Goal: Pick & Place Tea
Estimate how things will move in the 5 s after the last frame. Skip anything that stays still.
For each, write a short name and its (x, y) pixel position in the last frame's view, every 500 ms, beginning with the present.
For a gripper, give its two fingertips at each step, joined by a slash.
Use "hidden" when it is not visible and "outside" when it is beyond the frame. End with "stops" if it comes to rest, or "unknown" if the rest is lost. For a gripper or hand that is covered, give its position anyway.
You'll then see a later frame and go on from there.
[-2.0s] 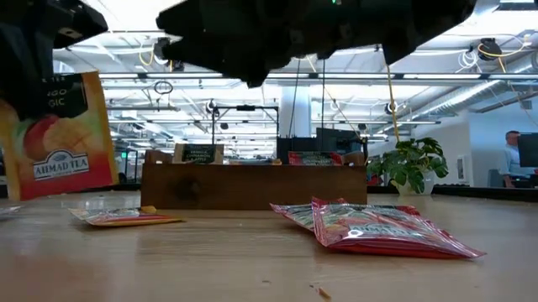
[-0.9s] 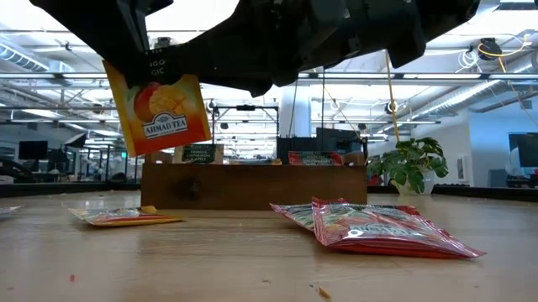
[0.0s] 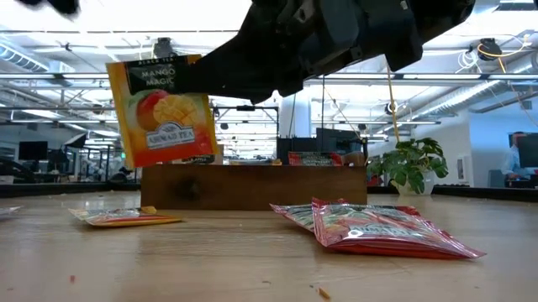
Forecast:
orange mango tea bag: (162, 112) (172, 78) (206, 44) (240, 10) (247, 40) (238, 90) (238, 122) (248, 145) (253, 160) (255, 163) (256, 171)
robot's left gripper: (77, 21)/(43, 15) outside outside (90, 30)/(89, 29) (90, 65)/(83, 61) (91, 60)/(86, 57) stops
robot's right gripper: (168, 79)/(168, 79) (178, 48)/(178, 48) (189, 55)/(189, 55) outside (260, 34)/(260, 34) (237, 66)/(237, 66) (253, 107)/(253, 107) (259, 120)/(259, 120) (254, 141)/(254, 141) (258, 151)/(258, 151) (254, 144)/(258, 149)

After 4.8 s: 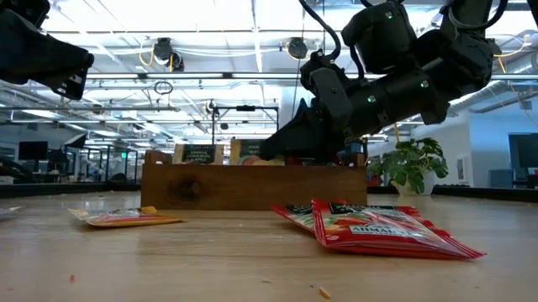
orange mango tea bag: (256, 168) (257, 177) stops
robot's left gripper: (91, 56)/(87, 54) (91, 57)/(86, 54) (76, 62)/(70, 58) outside outside outside outside outside outside outside outside
robot's right gripper: (257, 149)/(258, 150) (255, 102)/(260, 110) (272, 26)/(272, 27) (158, 125)/(158, 125) (93, 68)/(93, 68) outside outside outside outside outside outside

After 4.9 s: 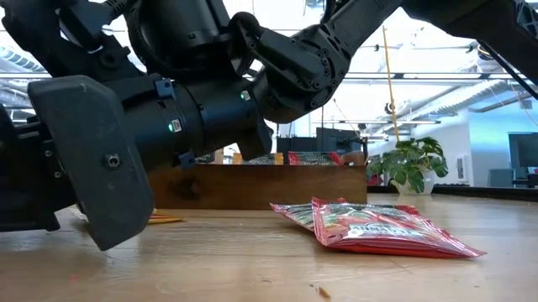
beige vanilla cinnamon tea bag: hidden hidden hidden hidden hidden (14, 65) (155, 44) (214, 36) (235, 58) (235, 62) (230, 61)
robot's left gripper: outside outside outside outside outside outside (147, 46)/(147, 46) (201, 34)/(201, 34) (218, 59)/(218, 59) (217, 60)/(217, 60) (200, 50)/(197, 52)
robot's right gripper: outside outside outside outside outside (162, 34)/(161, 36) (270, 26)/(269, 26) (262, 17)/(259, 31) (221, 20)/(222, 38) (224, 32)/(224, 40) (224, 37)/(224, 37)

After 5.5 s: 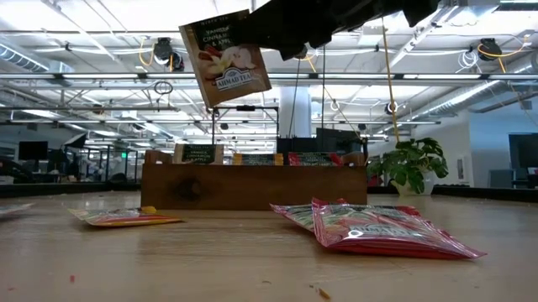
beige vanilla cinnamon tea bag: (225, 59) (226, 57) (224, 54) (203, 62) (193, 93) (188, 125) (193, 141) (195, 156) (196, 166) (200, 172) (200, 173)
robot's left gripper: outside outside outside (109, 16)/(96, 8) (84, 44)/(66, 37) (85, 30)/(68, 23) (85, 31)/(67, 23) (84, 30)/(66, 22) (84, 31)/(66, 23) (92, 46)/(75, 39) (75, 39)/(55, 31)
robot's right gripper: (223, 32)/(223, 32) (224, 30)/(224, 30) (222, 29)/(222, 29) (216, 39)/(216, 39) (195, 76)/(195, 76) (190, 110)/(190, 110) (192, 120)/(192, 120) (199, 146)/(199, 146) (197, 150)/(201, 153) (203, 97)/(211, 104) outside

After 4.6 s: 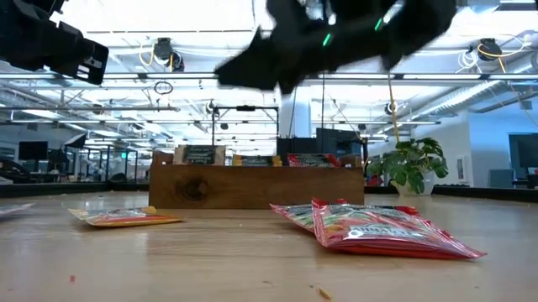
red strawberry tea bag: (387, 230) (387, 230) (387, 230) (387, 230) (387, 230) (387, 230) (389, 230) (390, 230) (391, 231) (383, 201) (359, 131)
robot's left gripper: (92, 47)/(75, 40) (72, 38)/(51, 29) (95, 41)/(79, 33) outside outside (310, 42)/(296, 28) (337, 146)/(329, 146) (317, 173)/(308, 177) (320, 173)/(312, 177) (298, 196)/(288, 203) (253, 194)/(238, 202)
robot's right gripper: (210, 70)/(216, 78) outside (415, 53)/(415, 53) (458, 15)/(457, 15) (444, 55)/(437, 60) (399, 142)/(388, 166) (408, 197)/(399, 221) (412, 217)/(404, 241) (419, 233)/(410, 243) (402, 200)/(402, 200) (377, 60)/(377, 60)

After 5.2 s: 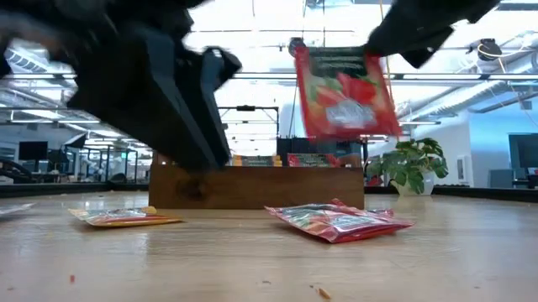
red strawberry tea bag: (345, 92) (324, 100) (315, 121) (318, 151) (317, 168) (311, 175) (312, 171) (312, 177) stops
robot's left gripper: (224, 165)/(207, 171) outside (44, 2)/outside outside outside outside outside (50, 31)/(19, 17) (107, 139)/(102, 129) (88, 186)/(77, 178) (107, 199)/(89, 190)
robot's right gripper: (359, 48)/(359, 48) (337, 46)/(337, 46) (326, 90)/(326, 90) (325, 118)/(325, 118) (327, 145)/(327, 145) (323, 151)/(323, 151) (318, 114)/(321, 119) (302, 48)/(296, 60) (146, 169)/(146, 169) (117, 176)/(117, 176) (101, 218)/(101, 218)

